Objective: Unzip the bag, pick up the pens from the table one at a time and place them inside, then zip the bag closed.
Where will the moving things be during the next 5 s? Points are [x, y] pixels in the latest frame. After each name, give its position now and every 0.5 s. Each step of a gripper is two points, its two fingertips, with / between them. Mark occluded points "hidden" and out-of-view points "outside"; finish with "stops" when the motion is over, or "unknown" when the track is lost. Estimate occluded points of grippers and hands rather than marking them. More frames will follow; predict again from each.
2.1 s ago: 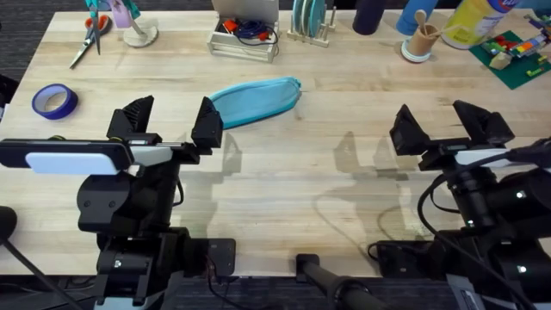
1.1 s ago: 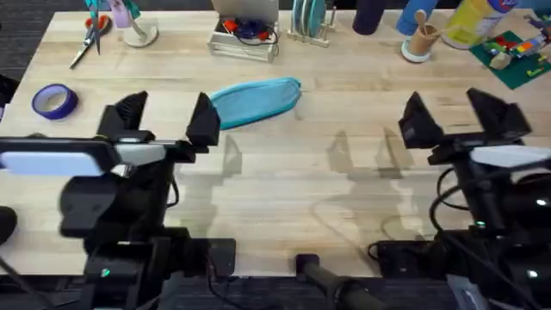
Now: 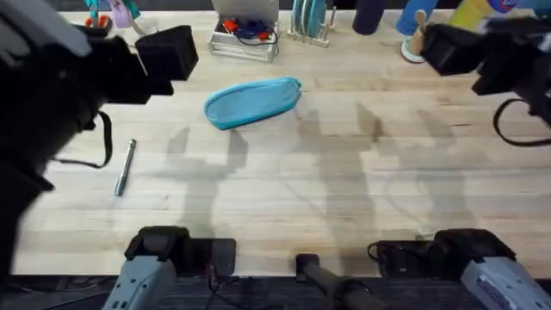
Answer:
robot's left gripper: [105, 30]/[173, 30] [138, 55]/[195, 54] [152, 63]/[203, 62] [164, 76]/[211, 74] [169, 84]/[212, 97] [184, 77]/[215, 104] [174, 64]/[199, 97] [185, 69]/[200, 98] [191, 79]/[201, 106] [200, 86]/[207, 114] [207, 89]/[213, 117]
robot's right gripper: [436, 23]/[493, 19] [399, 48]/[442, 50] [398, 36]/[440, 39] stops

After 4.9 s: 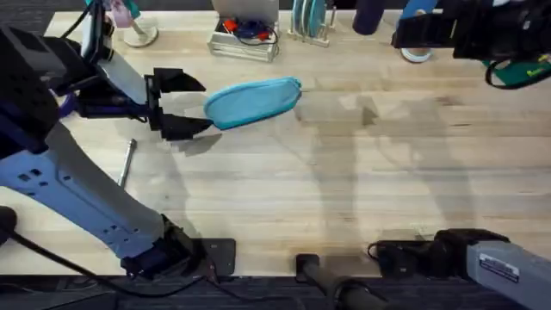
robot's left gripper: [205, 89]/[211, 117] [215, 89]/[220, 118] [217, 102]/[217, 103] stops
robot's right gripper: [397, 39]/[440, 42] [397, 39]/[440, 42] [397, 39]/[440, 42] [396, 44]/[439, 47] [396, 47]/[437, 54] [398, 29]/[443, 26] [388, 31]/[429, 20] [377, 12]/outside [356, 20]/[381, 10] [341, 35]/[361, 14] [334, 56]/[348, 30]

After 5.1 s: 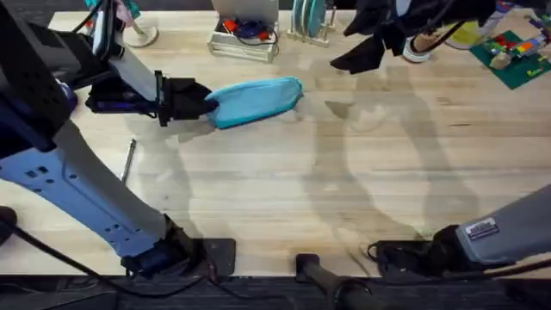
robot's right gripper: [333, 59]/[345, 32] [329, 65]/[339, 40] [325, 72]/[333, 48] [319, 74]/[324, 51] [312, 79]/[314, 58] [300, 87]/[300, 67] [299, 93]/[299, 76] [299, 92]/[299, 77] [298, 93]/[298, 78] [298, 89]/[298, 82] [298, 85]/[298, 85]

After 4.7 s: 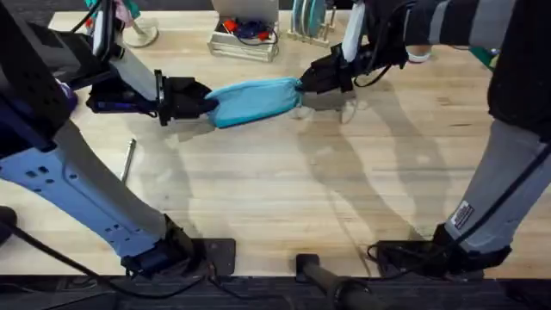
robot's right gripper: [298, 85]/[298, 85] [299, 85]/[299, 85] [300, 74]/[300, 74] [300, 73]/[300, 73] [298, 71]/[298, 71] [293, 72]/[293, 72] [287, 74]/[287, 74] [281, 69]/[281, 68] [267, 75]/[267, 75] [254, 79]/[254, 79] [247, 79]/[247, 79]

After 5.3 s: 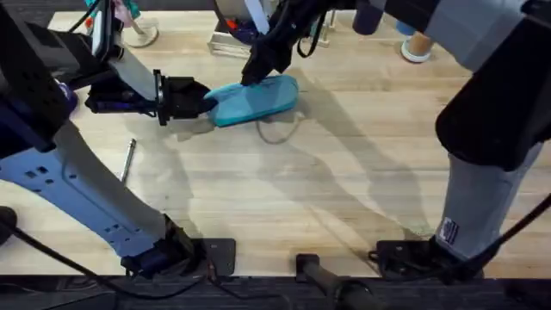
robot's left gripper: [216, 98]/[216, 98] [216, 97]/[216, 98] [216, 98]/[216, 98] [216, 98]/[216, 98] [216, 98]/[216, 98] [216, 98]/[216, 98] [216, 98]/[216, 98] [216, 98]/[216, 98] [217, 98]/[217, 98] [215, 89]/[218, 104] [213, 81]/[220, 111]
robot's right gripper: [242, 80]/[242, 80] [235, 80]/[235, 80] [225, 89]/[225, 89] [215, 93]/[215, 92] [215, 93]/[215, 93] [209, 96]/[209, 96] [212, 99]/[212, 99] [213, 102]/[213, 97] [218, 121]/[225, 90] [232, 94]/[241, 61] [238, 93]/[248, 60]

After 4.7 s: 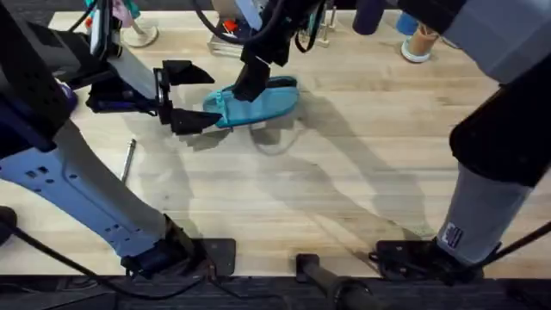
robot's left gripper: [214, 81]/[220, 111] [206, 79]/[213, 106] [180, 59]/[187, 88] [165, 49]/[176, 86] [140, 62]/[166, 89] [151, 74]/[185, 75] [154, 62]/[190, 64] [142, 93]/[189, 98] [142, 99]/[189, 102] stops
robot's right gripper: [235, 94]/[245, 61] [240, 91]/[249, 57] [251, 77]/[263, 42] [254, 82]/[266, 47] [268, 68]/[281, 33] [296, 46]/[296, 46] [303, 57]/[303, 57] [304, 59]/[304, 59] [303, 64]/[303, 64] [301, 67]/[301, 67] [289, 73]/[289, 73]

